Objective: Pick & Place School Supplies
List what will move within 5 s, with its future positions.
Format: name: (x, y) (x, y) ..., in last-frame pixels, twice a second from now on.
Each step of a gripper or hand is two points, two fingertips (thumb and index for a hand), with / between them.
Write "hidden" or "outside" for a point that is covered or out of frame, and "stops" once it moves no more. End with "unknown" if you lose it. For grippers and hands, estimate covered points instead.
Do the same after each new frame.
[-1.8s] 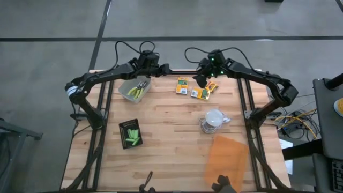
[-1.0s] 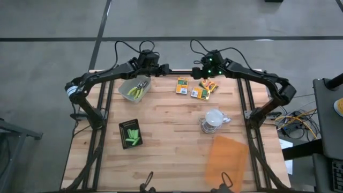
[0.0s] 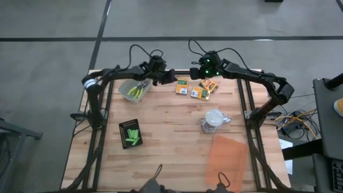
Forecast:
orange plastic folder: (227, 163) (227, 163) (228, 162) (228, 161) (229, 160) (230, 158) (231, 155) stops
human hand: outside outside outside outside (18, 138)/(28, 137) (23, 94)/(34, 95) outside outside outside outside outside
robot's right gripper: (190, 75)/(190, 75) (188, 84)/(188, 84) (185, 81)/(185, 81) (187, 83)/(187, 83) (182, 81)/(182, 81) (187, 84)/(187, 84) (189, 85)/(189, 85) (187, 83)/(187, 83) (186, 84)/(186, 84) stops

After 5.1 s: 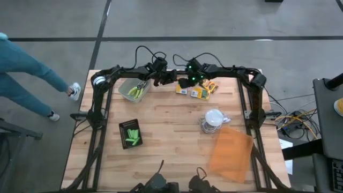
yellow crayon box: (182, 86) (182, 87) (181, 96) (180, 106) stops
robot's left gripper: (173, 82)/(177, 81) (173, 82)/(177, 80) (173, 81)/(177, 79) (173, 79)/(177, 78) (173, 78)/(177, 76) (173, 78)/(176, 76) (171, 94)/(176, 93) (169, 101)/(174, 100) (169, 102)/(174, 101) stops
robot's right gripper: (182, 87)/(182, 87) (182, 92)/(182, 92) (182, 104)/(182, 104) (180, 113)/(180, 113) (174, 108)/(174, 108) (180, 102)/(180, 102) (184, 102)/(184, 102) (185, 107)/(185, 107) stops

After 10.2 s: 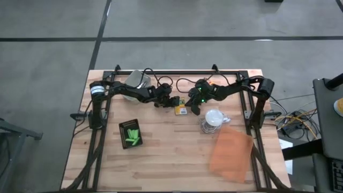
robot's left gripper: (175, 107)/(179, 107) (175, 109)/(179, 109) (174, 110)/(178, 109) (174, 109)/(178, 109) (174, 109)/(178, 109) (176, 106)/(180, 106) (178, 106)/(182, 106) (179, 106)/(180, 106) (179, 106)/(180, 106) (179, 106)/(180, 106) (180, 98)/(181, 98)
robot's right gripper: (185, 106)/(185, 106) (186, 106)/(186, 106) (186, 105)/(186, 105) (186, 105)/(186, 105) (186, 103)/(186, 103) (186, 103)/(186, 103) (186, 103)/(186, 103) (186, 103)/(186, 103) (186, 103)/(186, 103) (186, 98)/(186, 98) (193, 82)/(193, 82)

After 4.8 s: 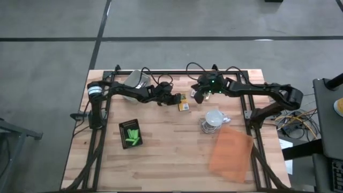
yellow crayon box: (183, 102) (173, 95) (163, 87) (171, 107) (171, 118) (172, 108) stops
robot's left gripper: (180, 103)/(181, 103) (177, 91)/(178, 91) (160, 88)/(161, 88) (168, 105)/(168, 106) (169, 117)/(169, 118) (169, 108)/(169, 109) stops
robot's right gripper: (191, 87)/(191, 87) (195, 79)/(195, 79) (195, 78)/(195, 78) (194, 78)/(194, 78) (190, 104)/(190, 104) (185, 112)/(185, 112) stops

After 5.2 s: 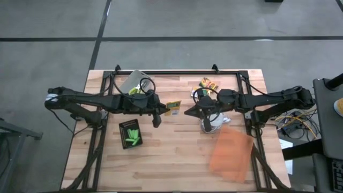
yellow crayon box: (173, 108) (173, 108) (173, 108) (175, 110) (175, 113) (176, 113) stops
robot's left gripper: (169, 108)/(170, 109) (169, 108)/(170, 109) (170, 107)/(170, 109) (172, 111)/(173, 112) (171, 113)/(171, 115) (172, 112)/(173, 114) stops
robot's right gripper: (184, 113)/(184, 113) (185, 117)/(184, 110) (185, 120)/(183, 107) (185, 120)/(183, 107) (186, 120)/(184, 109) (184, 118)/(183, 107) (183, 113)/(182, 101) (183, 114)/(183, 103) (183, 112)/(183, 105) (183, 112)/(183, 109) (183, 111)/(183, 110)

